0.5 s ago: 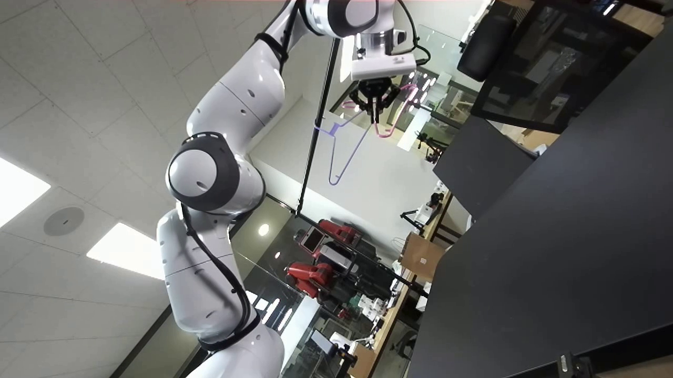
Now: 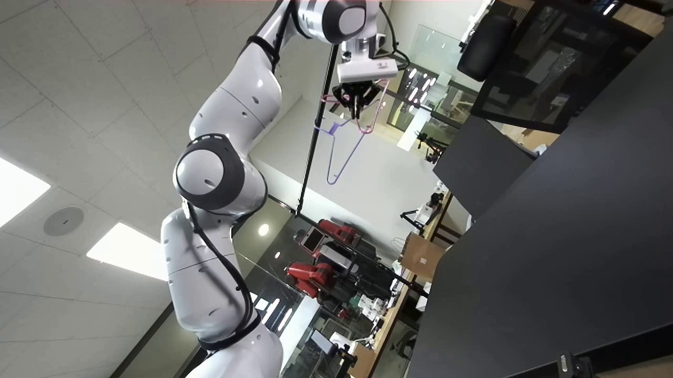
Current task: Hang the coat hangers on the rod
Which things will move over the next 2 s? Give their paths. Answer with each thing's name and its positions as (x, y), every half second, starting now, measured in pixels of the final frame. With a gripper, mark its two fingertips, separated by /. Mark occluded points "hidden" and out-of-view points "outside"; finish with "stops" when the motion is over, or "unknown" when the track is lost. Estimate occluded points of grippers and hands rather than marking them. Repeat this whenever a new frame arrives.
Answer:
pink coat hanger: (361, 104) (349, 100) (346, 96) (352, 90) (356, 93)
gripper: (358, 118)/(355, 118) (346, 111)/(344, 111) (343, 106)/(341, 106) (349, 100)/(346, 100) (356, 93)/(348, 93)

